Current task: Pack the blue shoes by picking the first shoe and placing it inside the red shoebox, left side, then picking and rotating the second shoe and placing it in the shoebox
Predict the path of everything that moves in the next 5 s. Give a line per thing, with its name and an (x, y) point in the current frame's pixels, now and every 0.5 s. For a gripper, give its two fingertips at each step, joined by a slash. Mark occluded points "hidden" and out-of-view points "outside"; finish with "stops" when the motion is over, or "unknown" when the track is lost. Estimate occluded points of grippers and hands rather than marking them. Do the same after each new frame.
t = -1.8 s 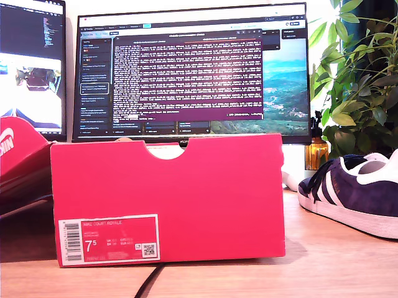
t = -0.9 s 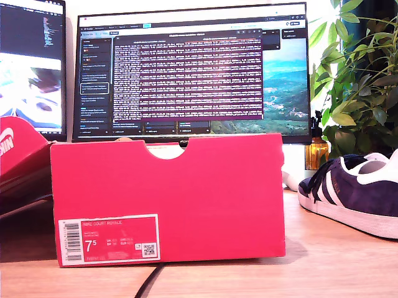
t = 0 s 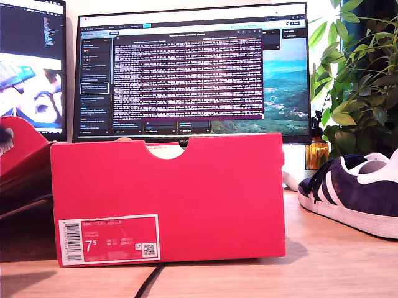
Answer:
blue sneaker with white stripes: (359, 195) (359, 195) (359, 195) (359, 195) (339, 169) (279, 111) (218, 97) (174, 132) (142, 159) (129, 186) (129, 186)
red shoebox: (163, 199) (159, 199) (157, 199) (157, 199) (157, 199) (155, 198) (151, 198) stops
right gripper: outside outside (356, 157)/(377, 157) (354, 185)/(374, 178) (320, 172)/(334, 166) (255, 104)/(267, 104) (203, 81)/(214, 84) (155, 116)/(166, 120) (120, 143)/(134, 149) (103, 140)/(134, 151) (102, 91)/(158, 88)

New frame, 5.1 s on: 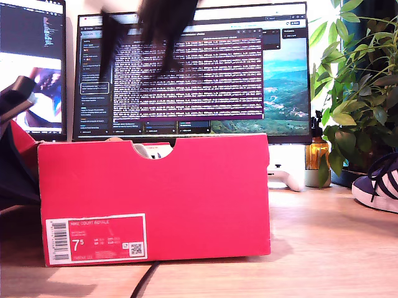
blue sneaker with white stripes: (384, 186) (384, 186) (384, 186) (384, 186) (384, 186) (384, 186) (382, 187) (360, 129) (305, 59) (245, 20) (205, 93)
right gripper: (101, 81)/(163, 76) (248, 69)/(272, 73) (281, 60)/(321, 61) outside outside outside outside outside outside outside (223, 84)/(227, 80)

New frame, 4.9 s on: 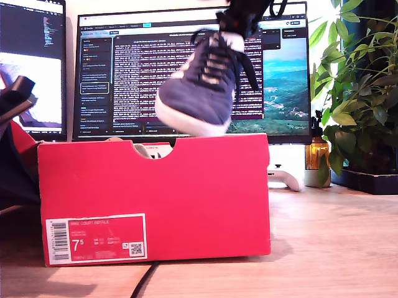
blue sneaker with white stripes: (202, 86) (218, 121) (213, 149) (208, 177) hidden hidden hidden hidden hidden hidden hidden
left gripper: (43, 203)/(47, 196) (43, 203)/(47, 196) (43, 203)/(47, 196) (43, 203)/(47, 196) (27, 189)/(30, 183) (11, 175)/(13, 170) outside outside outside outside outside
right gripper: (222, 76)/(226, 72) (227, 117)/(231, 112) (220, 141)/(224, 136) (212, 165)/(216, 160) (220, 146)/(224, 143) (228, 127)/(232, 125) (244, 125)/(248, 123) (294, 109)/(298, 106) (353, 89)/(358, 86) (389, 78)/(394, 75) outside

